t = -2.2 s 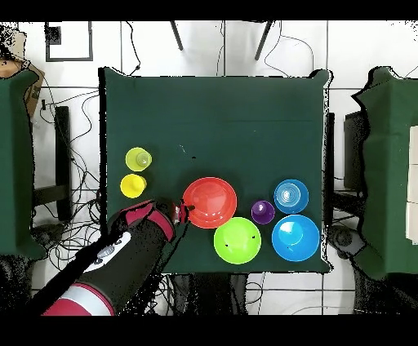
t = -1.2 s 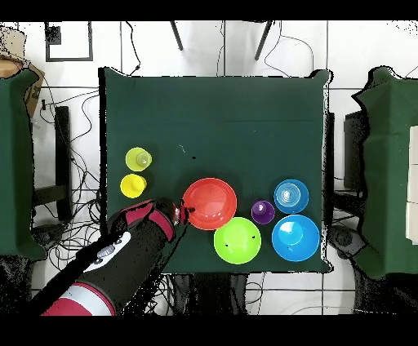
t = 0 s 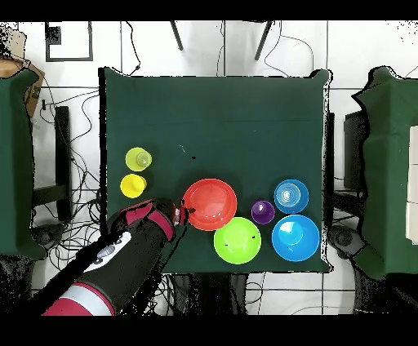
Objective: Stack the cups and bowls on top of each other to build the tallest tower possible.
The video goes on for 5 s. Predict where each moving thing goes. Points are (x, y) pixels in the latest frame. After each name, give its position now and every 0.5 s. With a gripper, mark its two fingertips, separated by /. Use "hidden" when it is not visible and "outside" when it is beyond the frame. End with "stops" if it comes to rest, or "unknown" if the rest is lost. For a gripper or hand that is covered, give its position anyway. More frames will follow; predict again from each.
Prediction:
robot gripper: (195, 210)/(193, 212) (196, 211)/(194, 212) (197, 212)/(195, 213) (197, 214)/(195, 214) (197, 215)/(195, 216) (199, 217)/(194, 217) (201, 218)/(192, 218) (202, 219)/(192, 219) (199, 218)/(190, 219) (195, 220)/(186, 220) (191, 222)/(183, 222)

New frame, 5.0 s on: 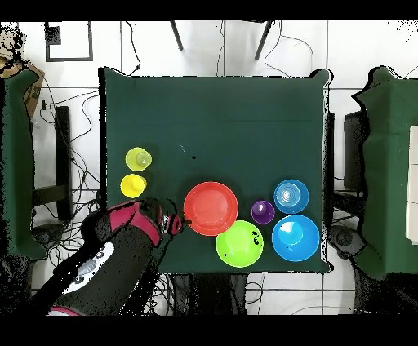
robot gripper: (191, 222)/(183, 222) (187, 225)/(178, 225) (181, 225)/(173, 225) (190, 231)/(182, 230) (201, 230)/(192, 229) (210, 226)/(200, 227) (208, 218)/(199, 219) (209, 213)/(200, 214) (212, 209)/(203, 211) (217, 208)/(208, 210) (224, 206)/(215, 209)

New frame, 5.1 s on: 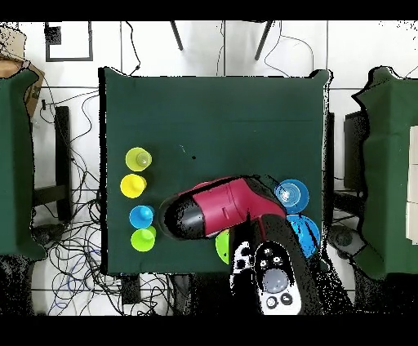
robot gripper: (225, 206)/(216, 209) (235, 205)/(226, 208) (242, 204)/(233, 207) (242, 201)/(232, 205) (242, 199)/(233, 203) (249, 199)/(240, 203) (251, 197)/(242, 202) (248, 196)/(239, 202) (248, 196)/(239, 202) (258, 195)/(250, 201) (270, 190)/(262, 197)

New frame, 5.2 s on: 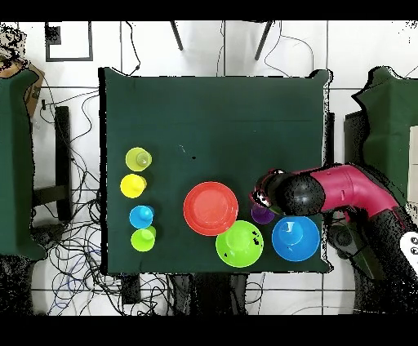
robot gripper: (273, 189)/(266, 195) (273, 187)/(266, 194) (274, 187)/(266, 193) (273, 187)/(265, 194) (271, 188)/(263, 195) (270, 189)/(263, 195) (271, 189)/(264, 195) (278, 190)/(270, 196) (280, 191)/(273, 198) stops

